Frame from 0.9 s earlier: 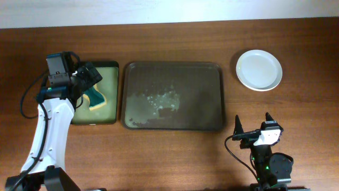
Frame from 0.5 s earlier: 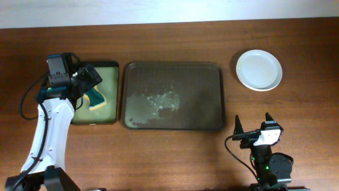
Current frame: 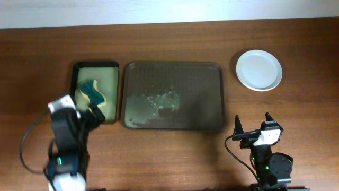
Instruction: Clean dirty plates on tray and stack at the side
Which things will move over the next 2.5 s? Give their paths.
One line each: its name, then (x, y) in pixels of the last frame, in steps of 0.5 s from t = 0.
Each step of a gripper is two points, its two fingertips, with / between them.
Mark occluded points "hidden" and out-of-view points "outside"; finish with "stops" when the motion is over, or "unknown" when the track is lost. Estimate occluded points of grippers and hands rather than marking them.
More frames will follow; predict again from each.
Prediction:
robot's left gripper: (69, 117)/(94, 103) (75, 120)/(103, 115) (82, 123)/(110, 119) stops

